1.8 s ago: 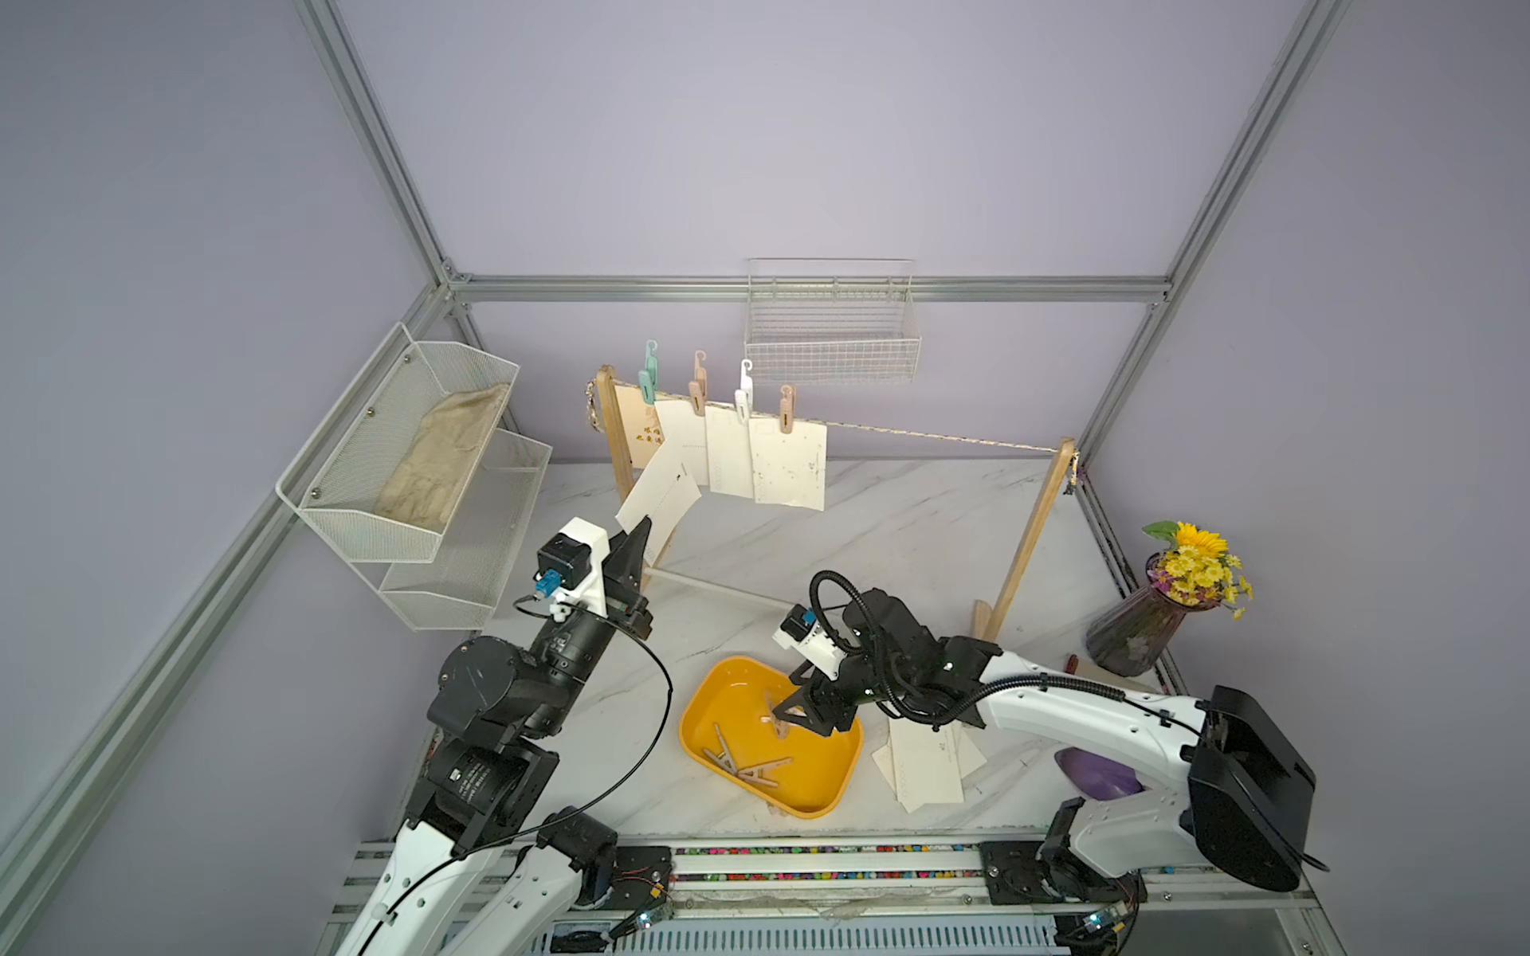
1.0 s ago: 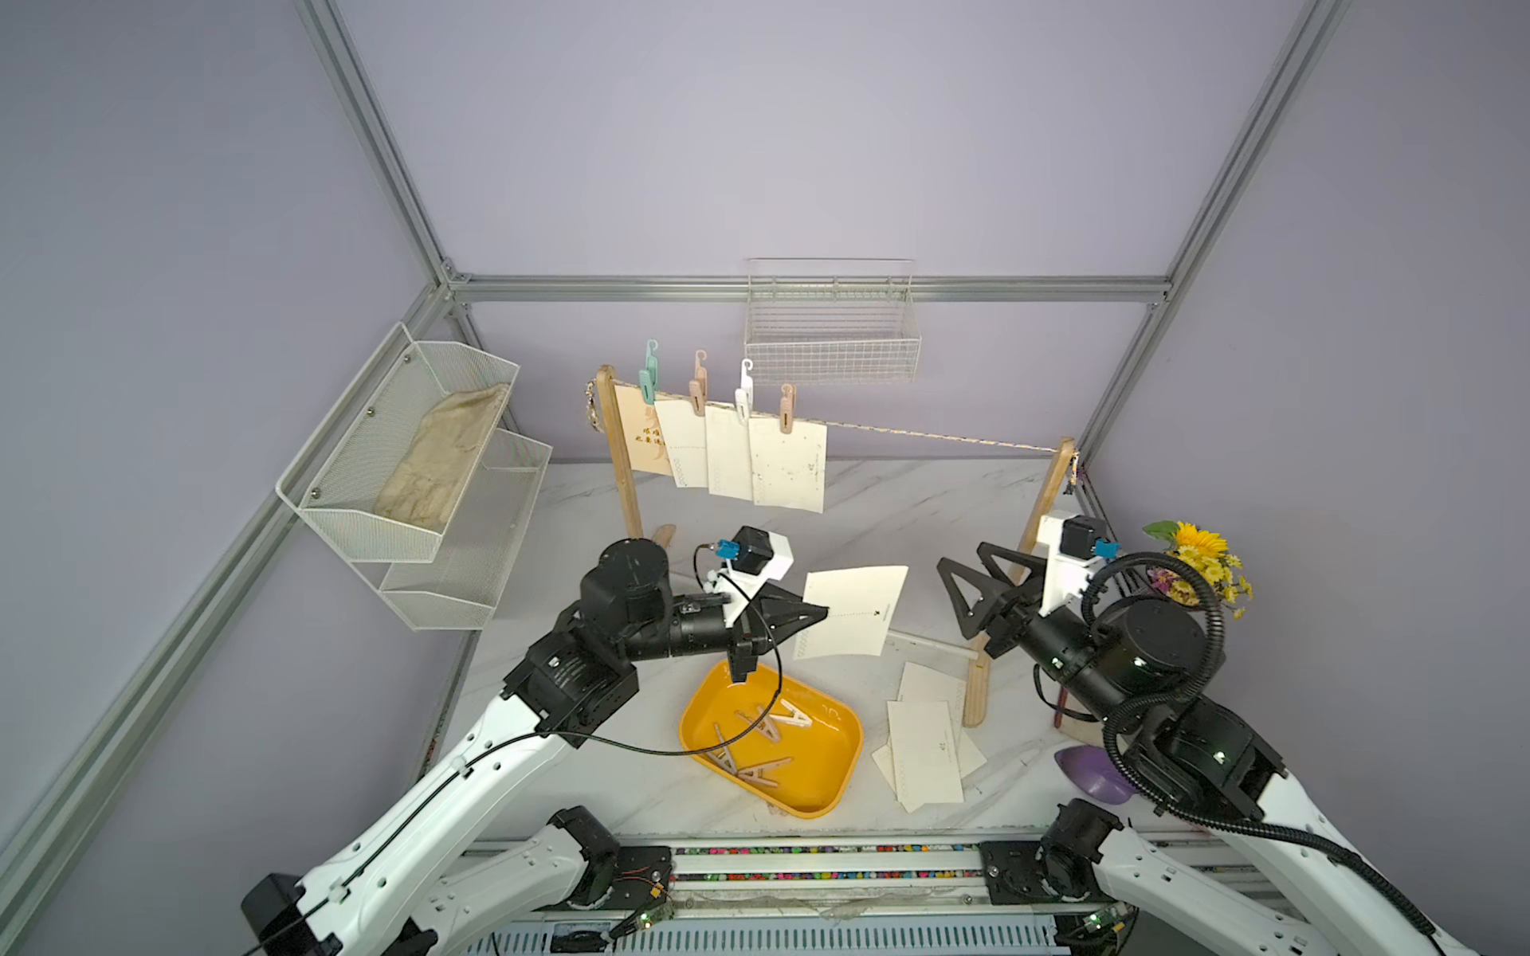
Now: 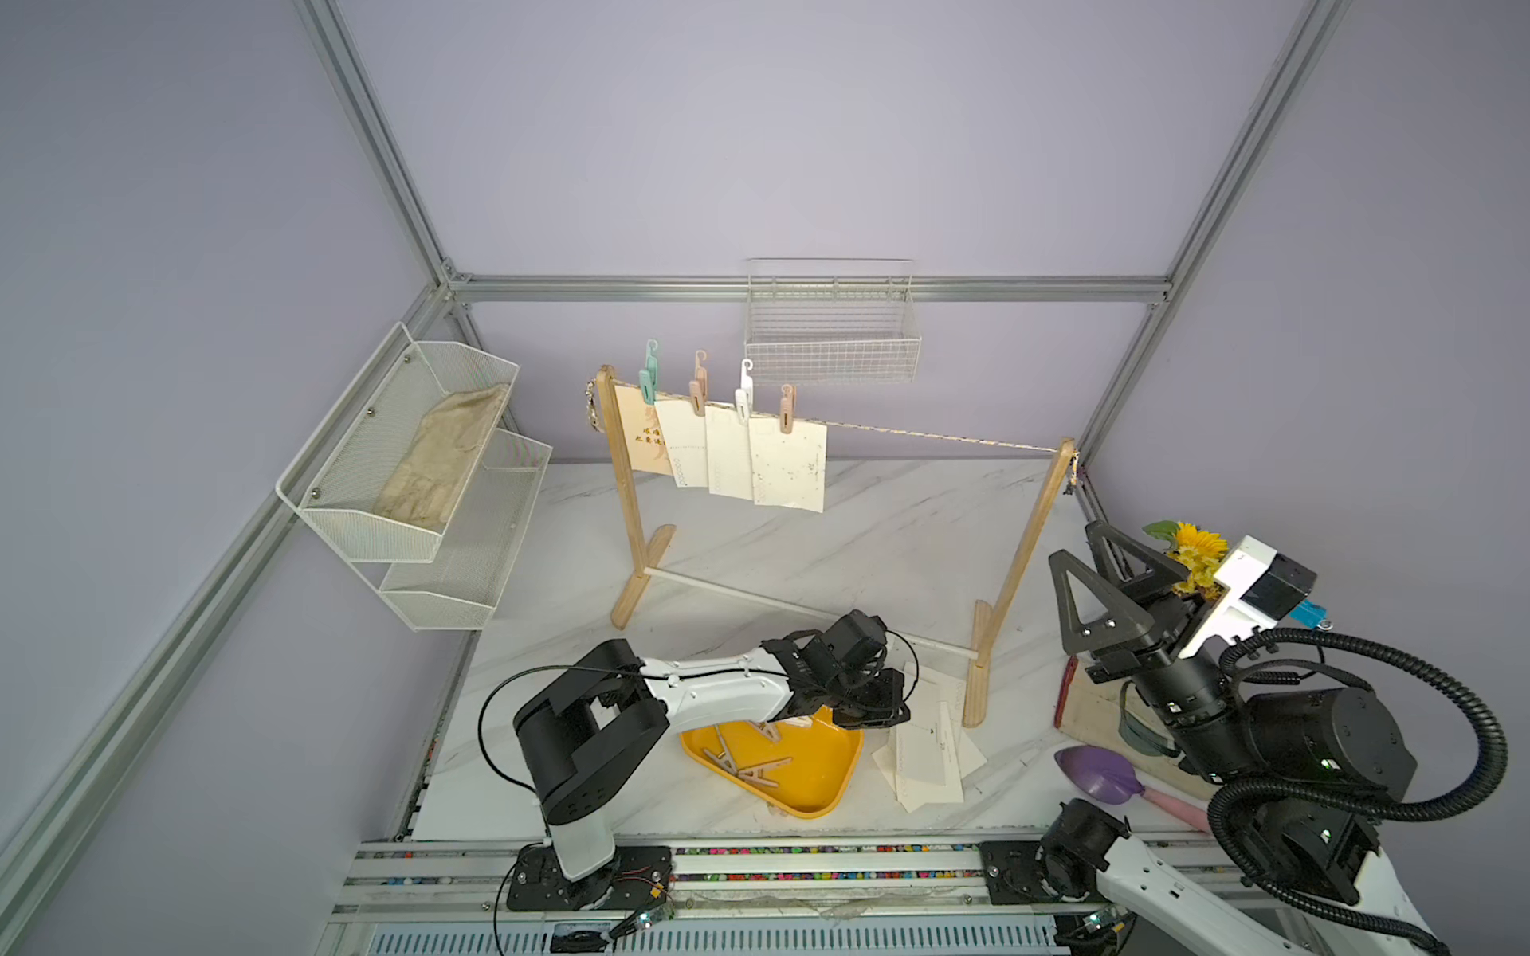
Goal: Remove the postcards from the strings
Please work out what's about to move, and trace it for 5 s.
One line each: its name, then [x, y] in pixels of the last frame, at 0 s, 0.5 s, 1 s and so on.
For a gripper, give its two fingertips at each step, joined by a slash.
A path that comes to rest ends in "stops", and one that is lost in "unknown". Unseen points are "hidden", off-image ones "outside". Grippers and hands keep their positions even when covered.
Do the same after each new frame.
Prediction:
cream postcard: [789, 461] [789, 461] [789, 461] [789, 461] [789, 461] [789, 461] [789, 461] [809, 475] [845, 489] [864, 496] [865, 490]
cream postcard: [743, 454] [743, 454] [743, 454] [743, 454] [743, 454] [743, 454] [743, 454] [764, 464] [798, 476] [816, 482] [818, 478]
cream postcard: [700, 445] [700, 445] [700, 445] [700, 445] [700, 445] [700, 445] [700, 445] [721, 453] [755, 464] [773, 468] [774, 466]
tan printed postcard: [657, 430] [657, 430] [657, 430] [657, 430] [657, 430] [657, 430] [657, 430] [678, 439] [710, 448] [729, 451] [729, 449]
peach clothespin: [787, 409] [787, 409] [787, 409] [787, 409] [787, 409] [787, 409] [787, 409] [810, 421] [849, 434] [870, 437] [870, 435]
white clothespin: [743, 390] [743, 390] [743, 390] [743, 390] [743, 390] [743, 390] [743, 390] [767, 402] [806, 413] [827, 415] [827, 413]
peach hooked clothespin: [698, 385] [698, 385] [698, 385] [698, 385] [698, 385] [698, 385] [698, 385] [720, 393] [756, 404] [777, 406] [779, 404]
teal clothespin: [648, 373] [648, 373] [648, 373] [648, 373] [648, 373] [648, 373] [648, 373] [670, 380] [706, 388] [729, 390] [729, 390]
wooden rack with string: [830, 545] [830, 545] [830, 545] [830, 545] [830, 545] [830, 545] [830, 545] [853, 559] [892, 576] [913, 581] [913, 581]
robot's left gripper: [906, 716]/[908, 716] [897, 700]/[910, 698] [863, 617]/[893, 627] [730, 497]/[764, 520] [725, 475]/[751, 500] [651, 475]/[713, 519] [643, 475]/[708, 516] [650, 476]/[714, 519] [657, 479]/[719, 523] [701, 495]/[749, 549] [766, 504]/[789, 561]
robot's right gripper: [1050, 548]/[1084, 521] [1030, 552]/[1067, 523] [958, 547]/[998, 518] [768, 459]/[804, 419] [777, 456]/[814, 420] [835, 581]/[864, 548] [820, 587]/[858, 582] [894, 559]/[930, 571] [967, 547]/[1003, 569] [933, 572]/[961, 581] [856, 663]/[864, 643]

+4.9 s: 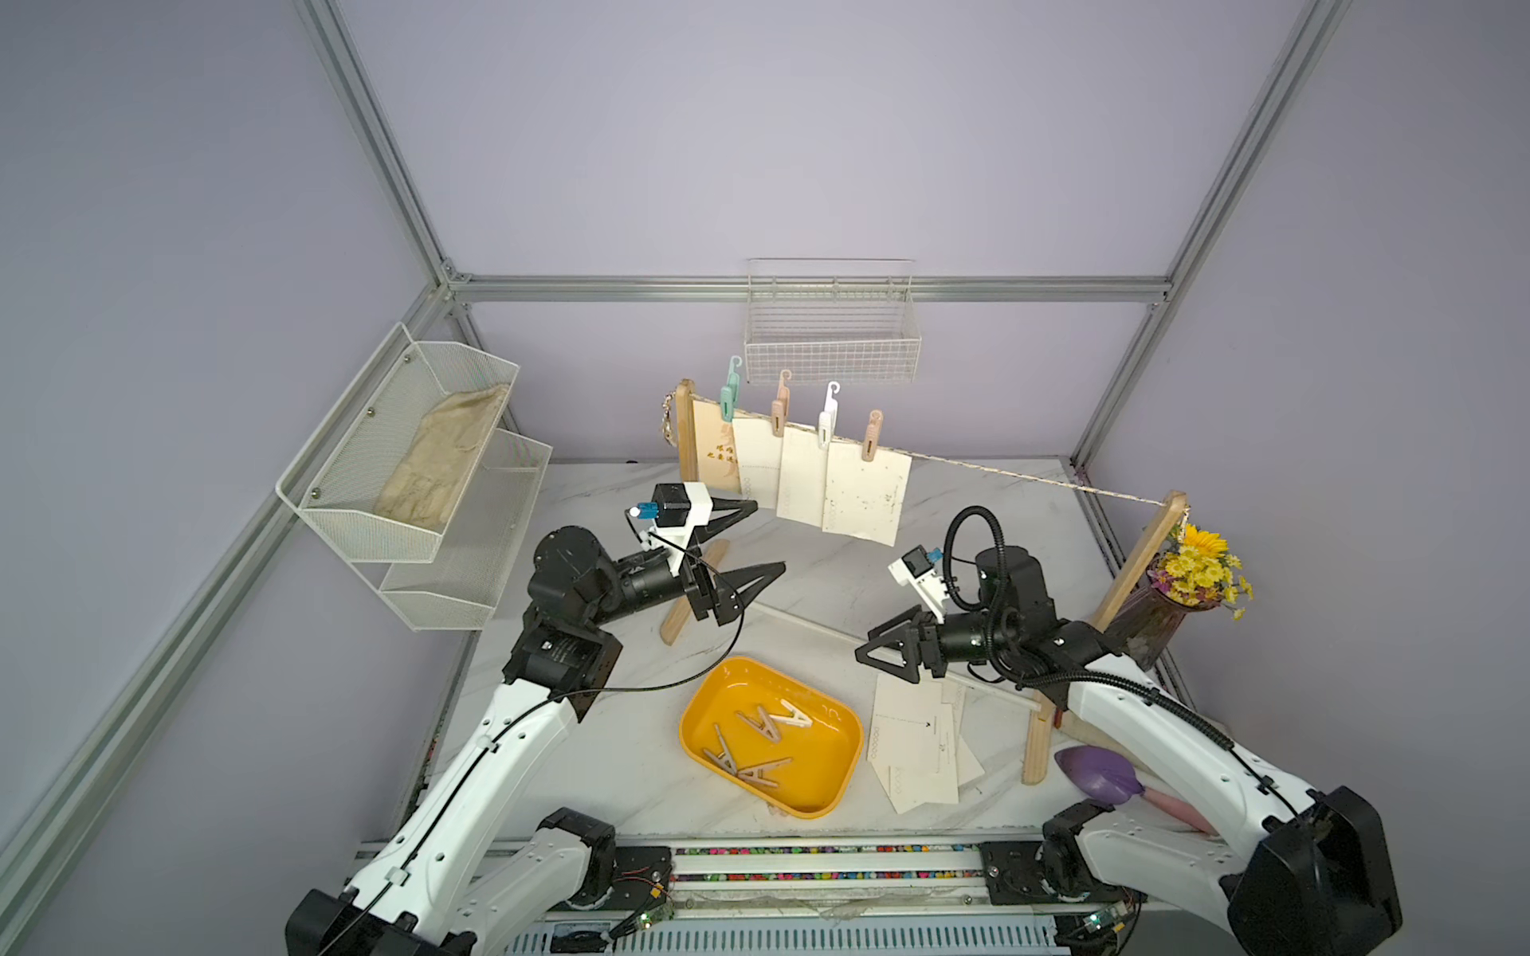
cream postcard: [865, 490] [865, 490] [865, 489] [865, 484] [863, 490] [863, 492] [858, 502] [830, 529] [785, 565] stops
robot's left gripper: [756, 507]/[782, 565] [799, 496]/[816, 535] [815, 471]/[832, 501] [836, 476]/[845, 493] [843, 485]/[844, 486] [845, 484]/[846, 486] [842, 492]/[843, 493] [815, 519]/[816, 521] [748, 564]/[750, 567] [758, 567]/[760, 569] [760, 567]/[761, 570]
robot's right gripper: [858, 653]/[870, 637] [906, 566]/[915, 517] [860, 438]/[901, 409] [849, 438]/[890, 410] [845, 450]/[871, 429] [851, 434]/[865, 421] [857, 413]/[866, 405] [857, 405]/[874, 391] [906, 512]/[920, 475] [866, 529]/[885, 502] [849, 493]/[887, 454]

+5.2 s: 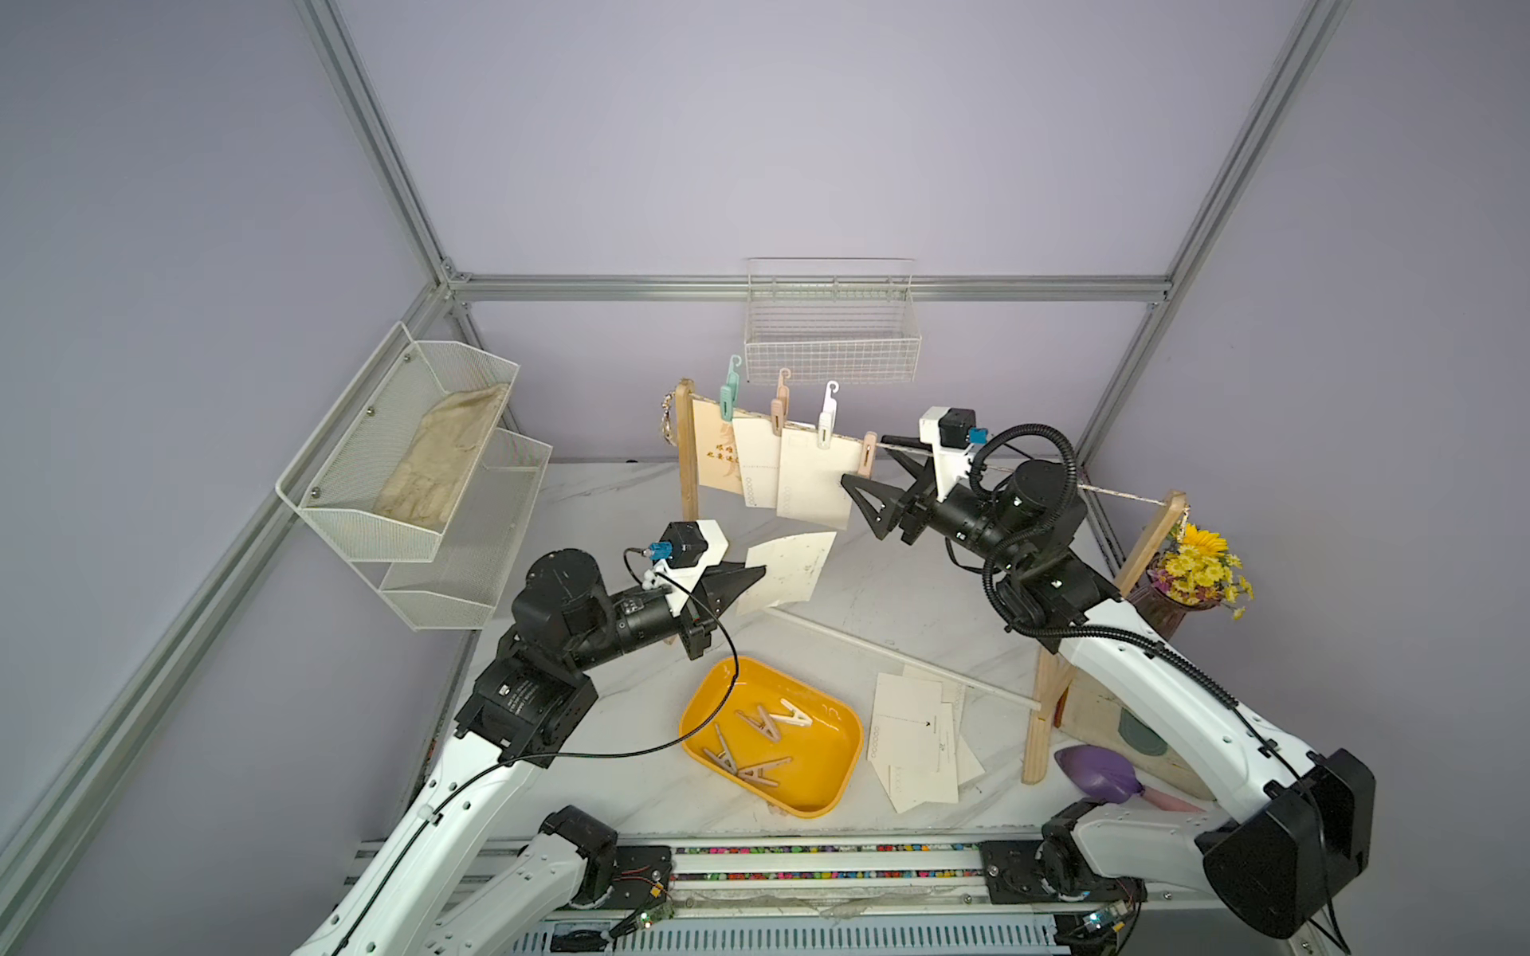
cream postcard: [787, 571] [787, 571] [787, 571] [774, 563] [735, 542] [752, 550] [846, 617] [911, 715] [925, 729] [912, 728] [899, 728]
peach clothespin: [865, 456] [867, 455] [868, 456] [869, 492] [838, 597] [797, 737] [789, 765] stops
robot's left gripper: [763, 567]/[764, 570] [764, 568]/[765, 570] [765, 566]/[766, 568] [764, 565]/[765, 567] [704, 542]/[706, 544] [720, 543]/[721, 545] [823, 604]/[824, 606] [903, 689]/[904, 689] [917, 705]/[918, 705] [900, 704]/[902, 704] [869, 694]/[884, 695]
robot's right gripper: [844, 479]/[882, 442] [843, 469]/[858, 452] [846, 468]/[855, 457] [864, 498]/[872, 488] [819, 628]/[823, 615] [800, 704]/[817, 669] [936, 541]/[978, 539] [983, 526]/[1030, 524] [1004, 527]/[1050, 523] [993, 525]/[1038, 519] [972, 529]/[1019, 521]

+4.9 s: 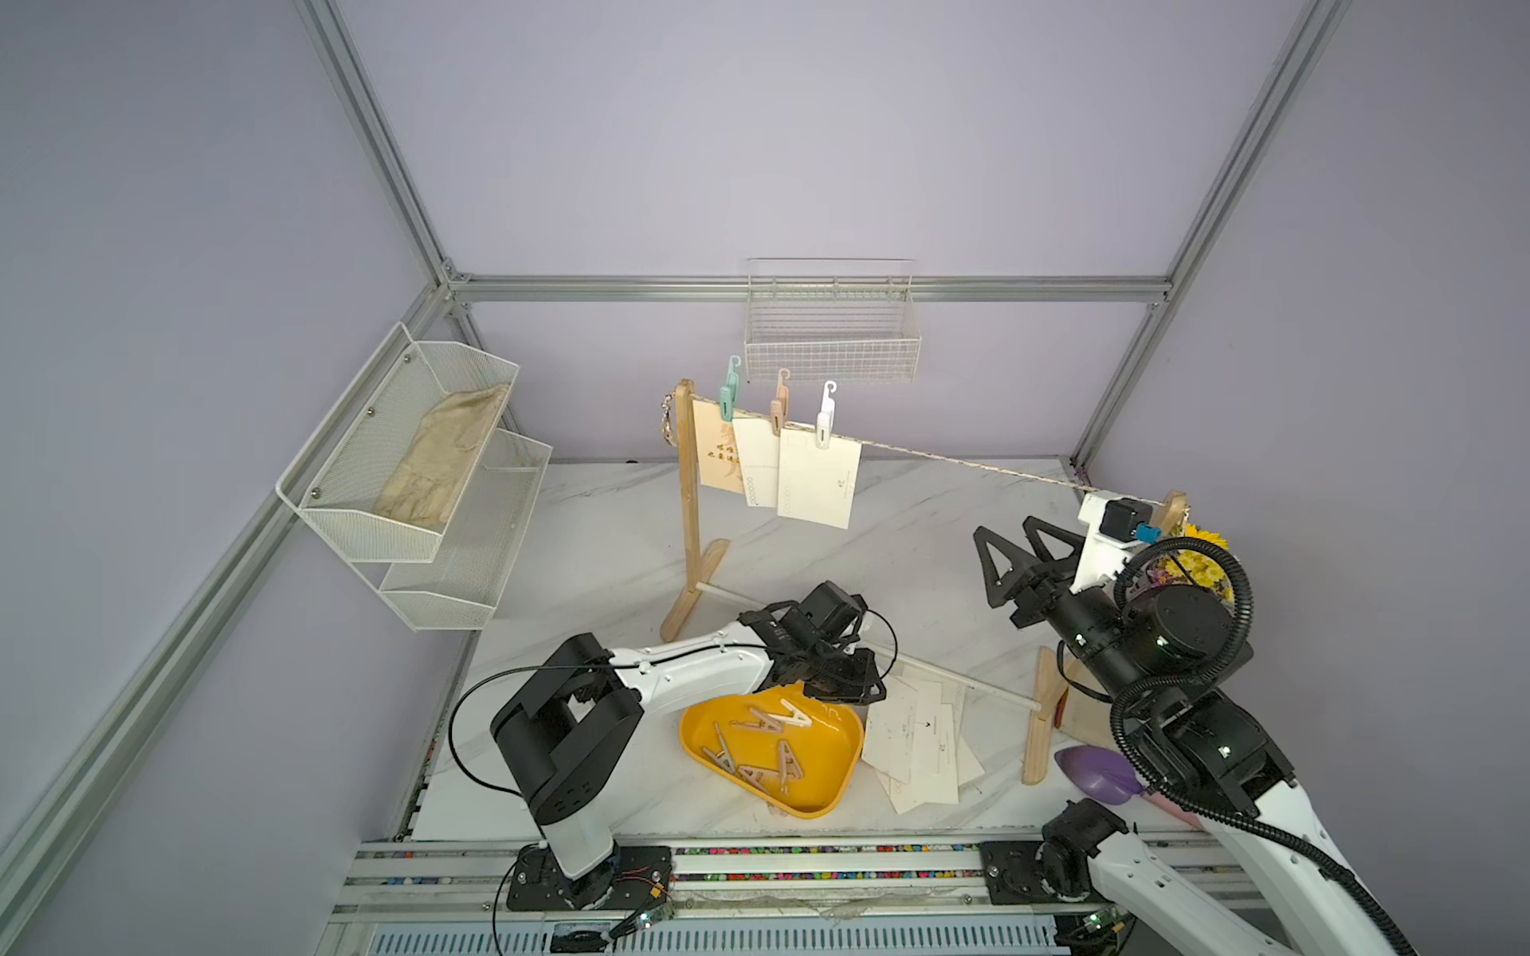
cream postcard: [818, 476] [818, 476] [818, 476] [834, 442] [820, 466] [818, 468] [818, 478] [818, 471] stops
white clothespin: [825, 411] [825, 411] [825, 411] [825, 368] [827, 404] stops
robot's left gripper: [870, 696]/[885, 697] [829, 663]/[848, 664] [747, 549]/[777, 571] [765, 511]/[783, 538] [766, 485]/[784, 517] [776, 475]/[794, 502] [780, 450]/[800, 475] [797, 460]/[802, 468] stops
robot's right gripper: [976, 529]/[1023, 521] [958, 532]/[1004, 521] [860, 534]/[884, 504] [832, 440]/[861, 404] [828, 509]/[855, 479] [835, 453]/[855, 409] [793, 426]/[824, 395] [814, 412]/[848, 382] [806, 409]/[830, 382] [799, 417]/[812, 398] [802, 406]/[809, 395]

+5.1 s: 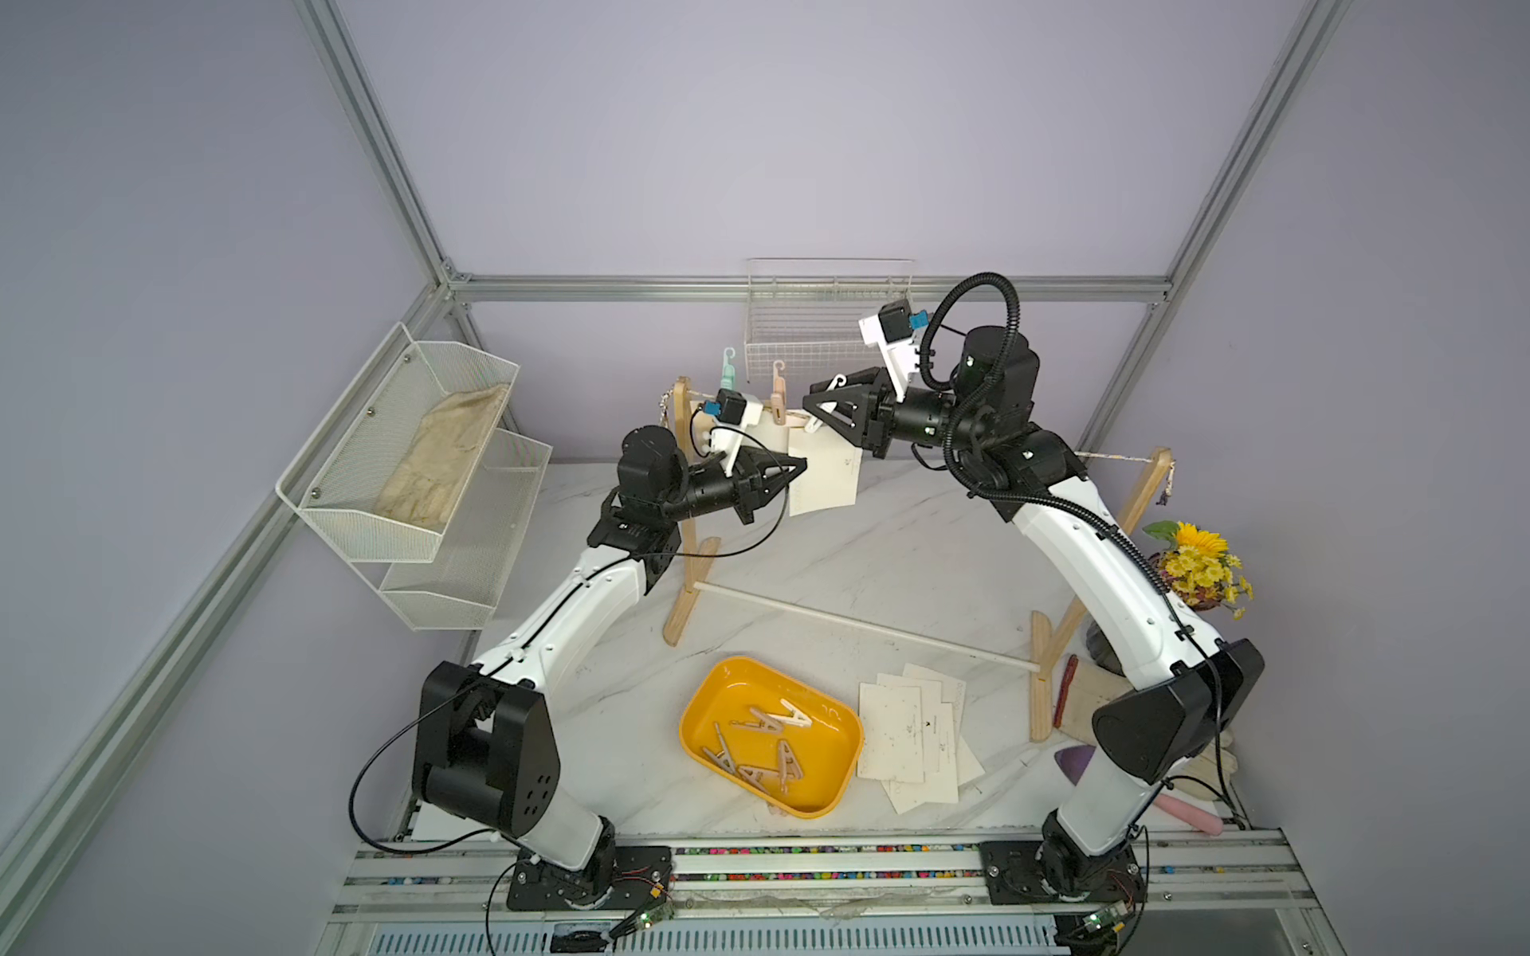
cream postcard: [825, 466] [832, 504] [731, 514] [651, 506] [713, 527] [849, 613] [937, 710] [952, 725] [948, 737] stops
white clothespin: [825, 402] [856, 375] [850, 488] [790, 660] [751, 740] stops
robot's left gripper: [804, 463]/[805, 464] [810, 503]/[810, 505] [703, 532]/[704, 534] [615, 519]/[618, 520] [693, 538]/[695, 540] [822, 605]/[822, 608] [926, 695]/[927, 695] [950, 709]/[951, 709] [927, 695]/[941, 699] [870, 631]/[883, 666] [715, 507]/[748, 534]
robot's right gripper: [803, 403]/[810, 392] [836, 368]/[846, 356] [872, 455]/[879, 439] [766, 727]/[771, 710] [793, 665]/[823, 624] [958, 598]/[996, 544] [1005, 591]/[1044, 515] [1037, 604]/[1075, 521] [1028, 603]/[1067, 520] [888, 500]/[942, 439] [772, 392]/[822, 351]

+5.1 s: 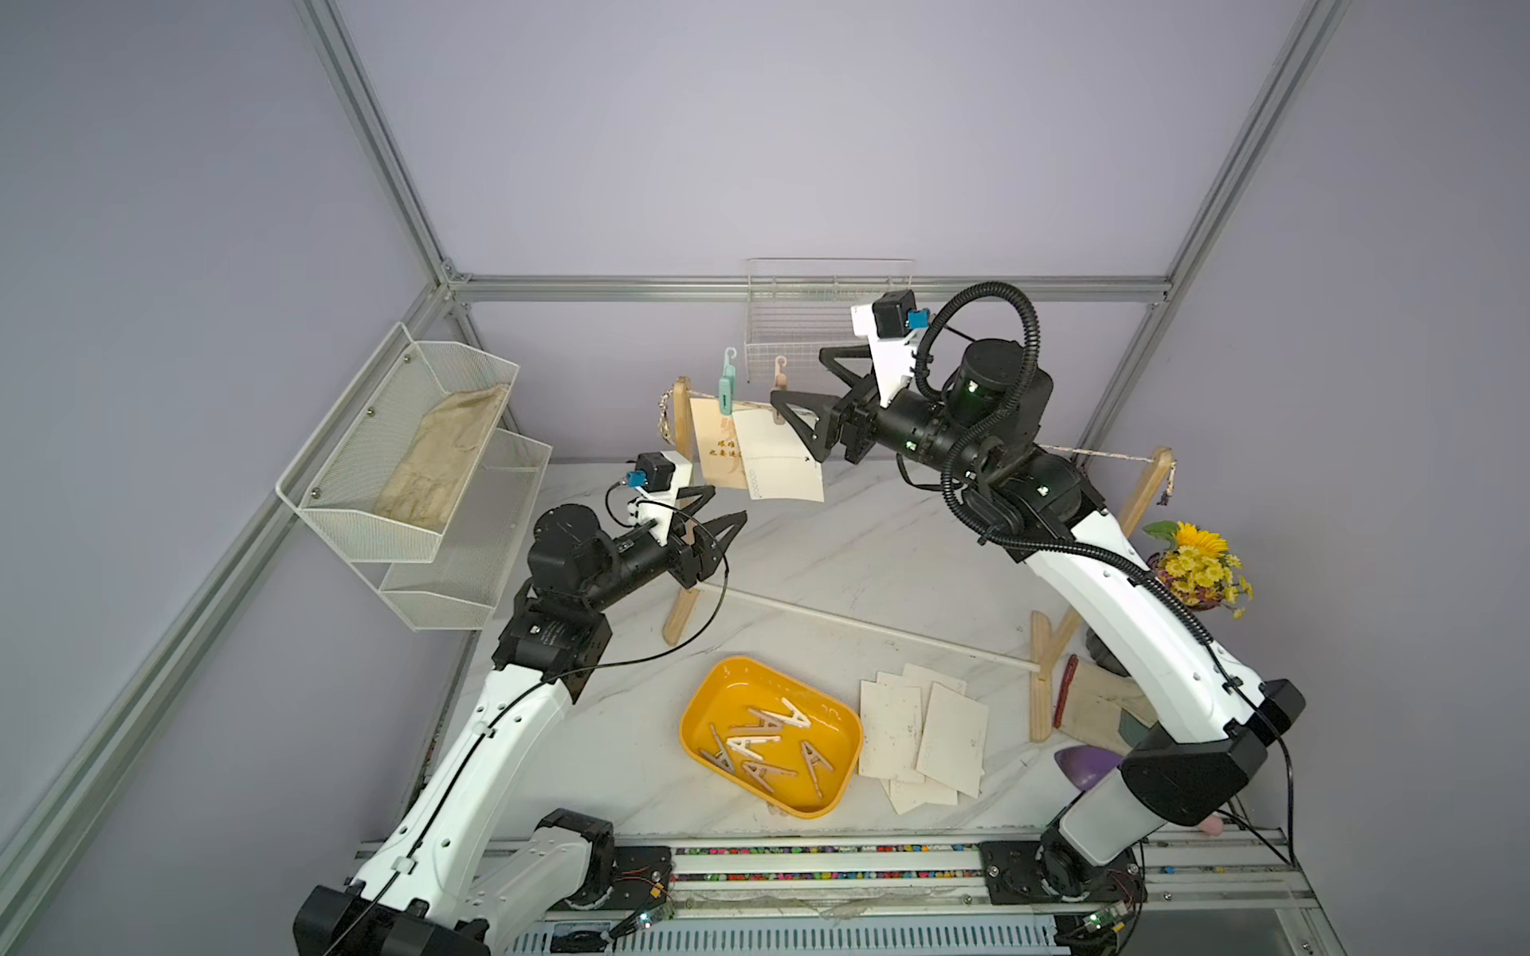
cream postcard: [779, 454] [779, 454] [779, 449] [788, 458] [788, 458] [785, 459] [783, 462] [779, 466] [749, 487] [680, 503] [646, 490]
peach hooked clothespin: [779, 390] [779, 390] [779, 390] [778, 386] [774, 383] [775, 389] [784, 392] [801, 375] [824, 392] [822, 542] [782, 727]
robot's left gripper: [716, 492]/[746, 517] [746, 476]/[767, 501] [736, 449]/[762, 471] [757, 449]/[772, 466] [763, 454]/[766, 457] [760, 455]/[761, 456] [759, 458]/[760, 459] [757, 464]/[758, 465] [744, 509]/[745, 510] [629, 519]/[631, 521] [647, 514]/[649, 515]
robot's right gripper: [775, 394]/[822, 355] [806, 388]/[847, 355] [801, 398]/[838, 363] [798, 400]/[834, 365] [777, 390]/[814, 363] [760, 402]/[779, 383] [763, 400]/[770, 391] [775, 383]/[783, 374] [808, 360]/[819, 349] [790, 582]/[795, 562] [777, 729]/[797, 684]

